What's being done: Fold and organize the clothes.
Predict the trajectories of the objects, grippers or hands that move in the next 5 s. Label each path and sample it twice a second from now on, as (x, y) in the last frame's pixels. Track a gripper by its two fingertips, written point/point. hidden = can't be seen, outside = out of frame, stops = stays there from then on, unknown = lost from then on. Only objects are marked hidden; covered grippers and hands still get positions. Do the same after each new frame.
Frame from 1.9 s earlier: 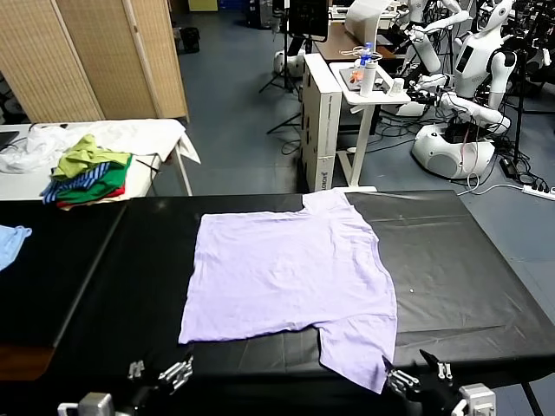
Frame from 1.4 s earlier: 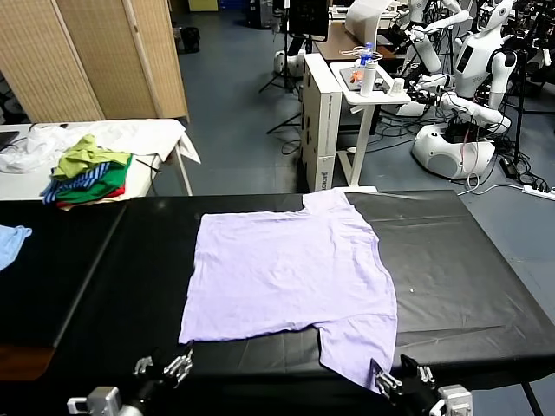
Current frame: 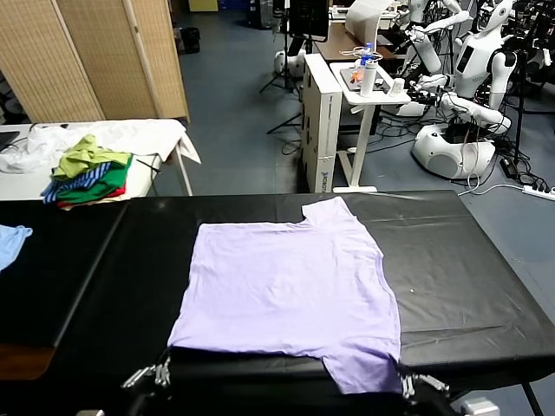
lavender T-shirt: (296, 294) (290, 277) (286, 267) (284, 264) (284, 264) (284, 265) (284, 266) (283, 278) (281, 297) stops
robot's left gripper: (173, 344)/(177, 344) (173, 318)/(176, 317) (180, 290)/(184, 290) (177, 286)/(181, 286) (161, 291)/(191, 291) (162, 308)/(196, 306) (176, 309)/(183, 308) (170, 330)/(173, 330) (160, 355)/(165, 355) (129, 365)/(171, 361) (146, 289)/(181, 283)
robot's right gripper: (389, 323)/(386, 324) (380, 280)/(377, 281) (365, 271)/(362, 272) (362, 271)/(358, 271) (388, 277)/(355, 287) (396, 302)/(365, 311) (377, 312)/(374, 313) (389, 332)/(386, 334) (396, 350)/(381, 356) (410, 304)/(373, 316) (383, 236)/(351, 245)

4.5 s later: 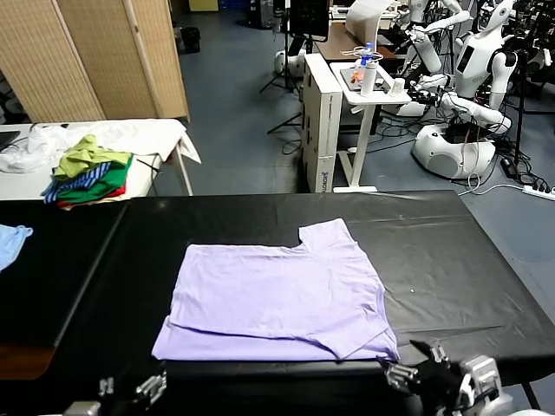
lavender T-shirt: (280, 300) (280, 300) (280, 300) (280, 300) (280, 299) (280, 299) (279, 297) (276, 304) (275, 314) (276, 322) (275, 323)
robot's left gripper: (129, 365)/(171, 361) (146, 289)/(181, 283) (159, 250)/(187, 244) (170, 247)/(197, 242) (183, 244)/(203, 241) (195, 244)/(198, 244) (186, 238)/(189, 238) (180, 254)/(183, 254) (169, 283)/(172, 283) (165, 312)/(169, 312) (161, 315)/(172, 315)
robot's right gripper: (410, 304)/(373, 316) (383, 236)/(351, 245) (366, 227)/(337, 233) (363, 226)/(334, 230) (353, 231)/(339, 233) (344, 227)/(341, 227) (351, 226)/(348, 227) (367, 240)/(364, 241) (375, 272)/(373, 273) (374, 296)/(372, 297) (376, 299)/(358, 306)

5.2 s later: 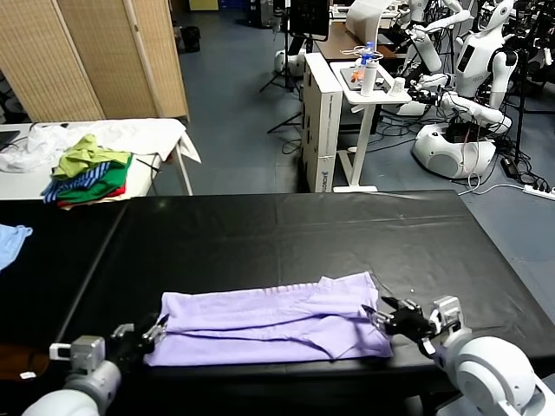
lavender T-shirt: (274, 323) (274, 323) (273, 323) (272, 322) (270, 319) (266, 316) (259, 316) (251, 316) (245, 316) (240, 315) (236, 313)
robot's left gripper: (147, 315)/(177, 316) (153, 295)/(187, 293) (158, 297)/(185, 295) (172, 293)/(175, 293) (160, 287)/(180, 284) (147, 303)/(180, 296) (151, 316)/(179, 307) (169, 312)/(173, 310) (117, 305)/(122, 305) (110, 295)/(115, 295) (203, 286)/(207, 285)
robot's right gripper: (389, 289)/(357, 299) (388, 272)/(356, 275) (367, 278)/(349, 279) (367, 275)/(364, 275) (384, 274)/(352, 276) (411, 279)/(377, 280) (417, 282)/(382, 283) (416, 281)/(381, 283) (411, 286)/(377, 287) (414, 293)/(379, 294) (423, 301)/(386, 300)

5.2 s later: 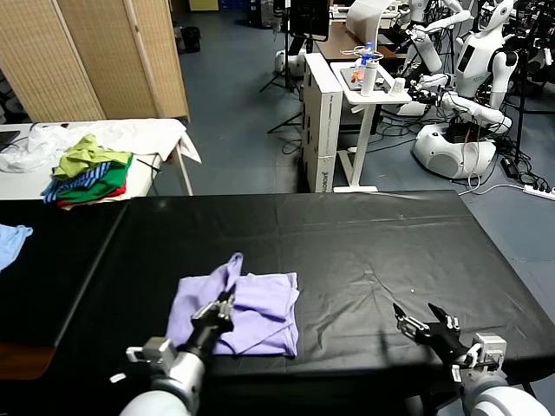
lavender T-shirt: (234, 313) (240, 314) (241, 315) (242, 315) (242, 315) (242, 315) (242, 315) (245, 316) stops
robot's left gripper: (231, 287)/(236, 287) (262, 294)/(266, 294) (272, 298)/(276, 298) (270, 301)/(301, 300) (201, 281)/(235, 283) (185, 287)/(220, 288) (184, 289)/(219, 290) (179, 290)/(214, 290) (173, 299)/(206, 293) (184, 311)/(214, 303) (201, 308)/(206, 306)
robot's right gripper: (425, 303)/(388, 303) (421, 307)/(385, 306) (419, 308)/(383, 308) (389, 302)/(355, 309) (304, 312)/(276, 341) (286, 331)/(260, 363) (279, 344)/(276, 347) (304, 338)/(289, 353) (336, 329)/(305, 352) (354, 311)/(322, 329) (357, 307)/(325, 324)

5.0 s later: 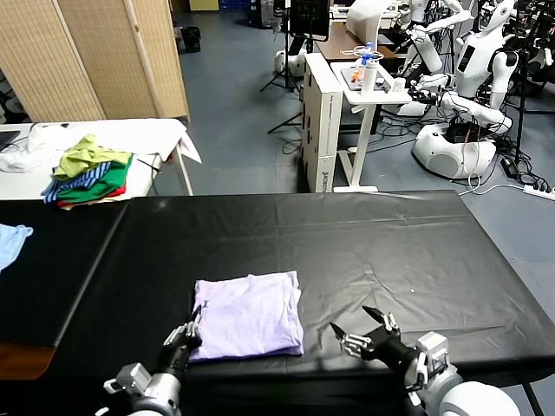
lavender T-shirt: (247, 317) (226, 313) (161, 306) (137, 304) (171, 295) (192, 299) (207, 306) (214, 308) (222, 308) (256, 310) (270, 310)
robot's left gripper: (201, 308)/(206, 306) (188, 296)/(191, 295) (130, 280)/(135, 280) (81, 264)/(86, 265) (201, 271)/(204, 271) (253, 288)/(259, 288) (212, 272)/(247, 280) (182, 275)/(219, 281) (176, 278)/(213, 282) (173, 278)/(210, 281) (173, 285)/(209, 285)
robot's right gripper: (357, 307)/(325, 324) (361, 306)/(329, 322) (361, 308)/(329, 322) (357, 314)/(325, 327) (367, 316)/(334, 329) (359, 315)/(326, 327) (313, 307)/(283, 318) (277, 308)/(248, 321) (266, 313)/(263, 314) (308, 310)/(305, 311) (344, 300)/(318, 311)

